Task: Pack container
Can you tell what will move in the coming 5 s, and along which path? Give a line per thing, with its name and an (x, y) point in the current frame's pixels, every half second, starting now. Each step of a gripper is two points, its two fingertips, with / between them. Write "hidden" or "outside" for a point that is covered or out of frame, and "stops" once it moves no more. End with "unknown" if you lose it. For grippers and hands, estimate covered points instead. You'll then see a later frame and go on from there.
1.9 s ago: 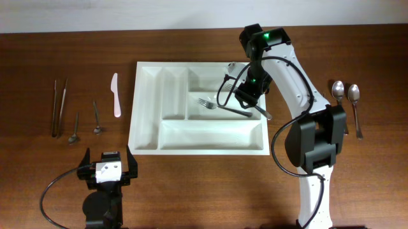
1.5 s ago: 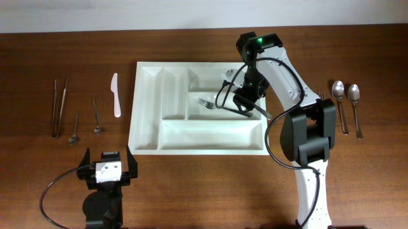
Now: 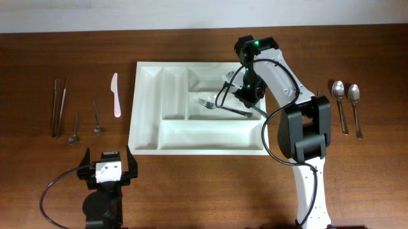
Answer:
metal fork: (245, 102) (244, 102) (236, 102) (230, 102) (223, 102) (222, 100) (223, 106) (225, 111) stops
robot's right gripper: (248, 108)/(249, 106) (250, 106)/(251, 105) (235, 109)/(235, 108) (226, 112)/(226, 111) (224, 107)/(224, 106) (226, 104)/(226, 103) (226, 111)/(224, 102) (225, 113)/(223, 88) (261, 83)/(279, 57) (305, 77)/(335, 74) (309, 90)/(340, 93)

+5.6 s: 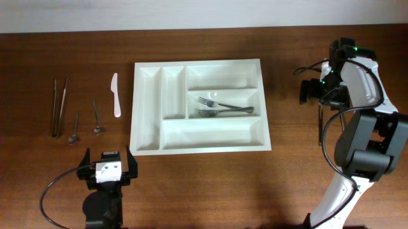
robot's right gripper: (302, 103)/(330, 109) (299, 106)/(326, 111) (311, 109)/(338, 115) (308, 114)/(333, 119) (307, 113)/(333, 118) (303, 113)/(329, 117) (302, 113)/(328, 116) (305, 114)/(327, 116) (310, 113)/(323, 115) (314, 113)/(319, 113) (316, 112)/(317, 112)

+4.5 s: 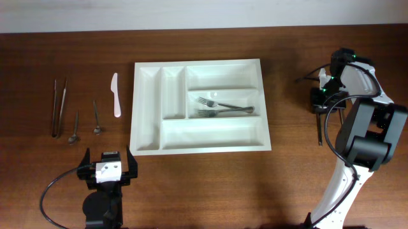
metal fork: (319, 117) (317, 116) (313, 109) (298, 88) (258, 88) (240, 91) (235, 92) (233, 92) (233, 92) (229, 97) (226, 104)
robot's right gripper: (314, 113)/(318, 113) (316, 112)/(317, 112) (320, 107)/(320, 107) (295, 78)/(295, 78) (247, 86)/(247, 86) (231, 92)/(231, 92) (229, 93)/(229, 93) (229, 93)/(229, 93) (227, 94)/(227, 94) (225, 99)/(225, 99) (222, 106)/(222, 105)

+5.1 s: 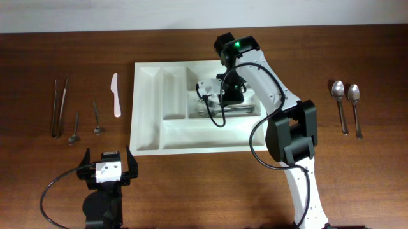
robot's right gripper: (222, 107)/(222, 106) (224, 117)/(220, 94) (254, 83)/(262, 54) (320, 65)/(352, 60) (335, 66)/(368, 67) (327, 76)/(357, 85) (329, 92)/(358, 87) (329, 107)/(354, 102) (330, 108)/(349, 104) (328, 109)/(347, 105) (325, 112)/(343, 108)

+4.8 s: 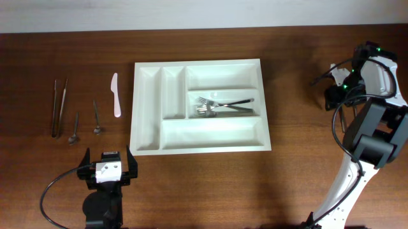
large metal spoon: (340, 106) (340, 106) (341, 106) (341, 106) (341, 106) (340, 106) (340, 106) (340, 106) (342, 102) (334, 90) (298, 81)
robot's right gripper: (327, 110)/(345, 106) (325, 110)/(343, 107) (329, 109)/(343, 107) (338, 111)/(346, 110) (340, 110)/(345, 110) (339, 109)/(344, 108) (336, 107)/(339, 106) (336, 106)/(338, 106) (340, 102)/(341, 102) (330, 84)/(331, 84) (290, 78)/(291, 78)

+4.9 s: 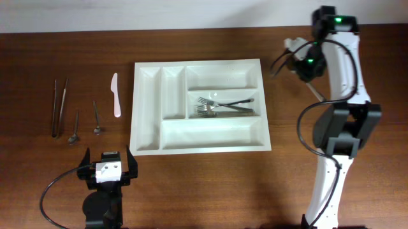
large metal spoon: (305, 81) (267, 81) (258, 77) (251, 74) (248, 70) (244, 69) (225, 70) (221, 72) (222, 75) (223, 80) (224, 85)
robot's right gripper: (299, 78)/(300, 78) (262, 81)/(262, 80) (249, 77)/(249, 77) (247, 72)/(247, 72) (246, 70)/(246, 69) (245, 69)/(245, 68) (222, 68)/(222, 68) (220, 70)/(220, 69) (222, 72)/(222, 72) (222, 73)/(222, 70) (230, 81)/(233, 53)

